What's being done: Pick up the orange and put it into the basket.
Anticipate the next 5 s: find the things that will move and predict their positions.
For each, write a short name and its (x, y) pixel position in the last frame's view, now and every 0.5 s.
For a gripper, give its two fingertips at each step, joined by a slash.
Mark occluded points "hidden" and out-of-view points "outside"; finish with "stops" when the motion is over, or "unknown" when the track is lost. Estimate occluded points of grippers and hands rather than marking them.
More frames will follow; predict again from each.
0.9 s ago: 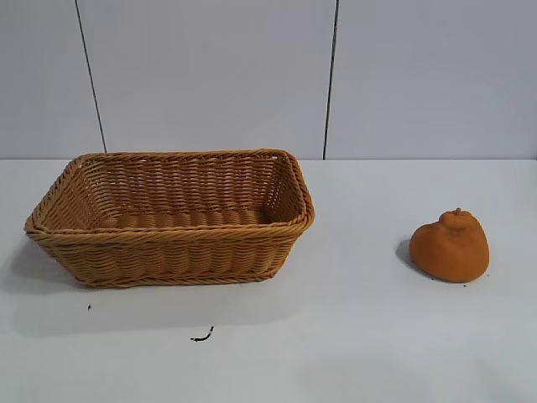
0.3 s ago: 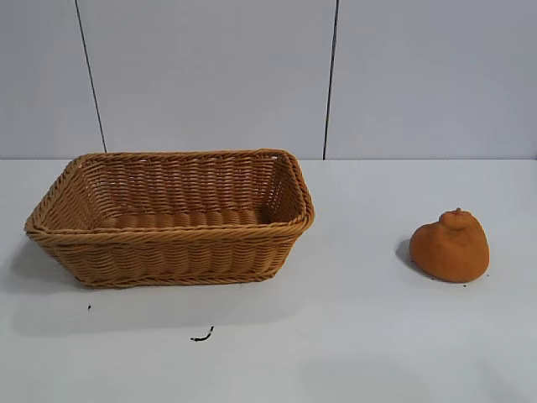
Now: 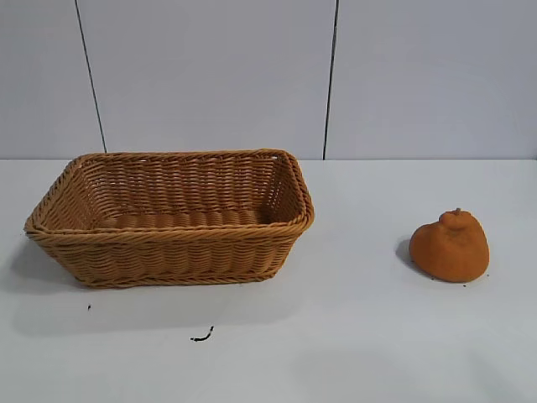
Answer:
orange with a knobby top: (450, 247) (450, 247) (450, 247) (450, 247) (451, 241) (446, 138) (426, 75) (281, 80) (205, 165) (191, 207) (193, 219)
black robot gripper: outside outside (471, 122)/(535, 130) (422, 216)/(507, 227) (440, 250)/(478, 239) (438, 145)/(472, 129) (417, 81)/(452, 65) (273, 90)/(308, 70) (200, 176)/(228, 157) (169, 185)/(228, 170) (209, 123)/(286, 117)

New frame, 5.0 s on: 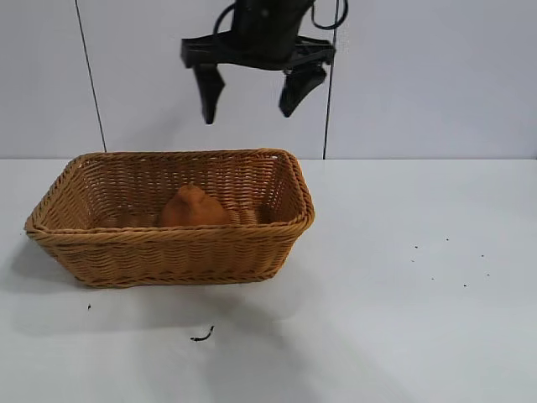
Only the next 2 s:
black robot gripper: (209, 123)/(286, 117) (378, 113)/(453, 111) (418, 131)/(497, 132) (494, 144)/(535, 149) outside

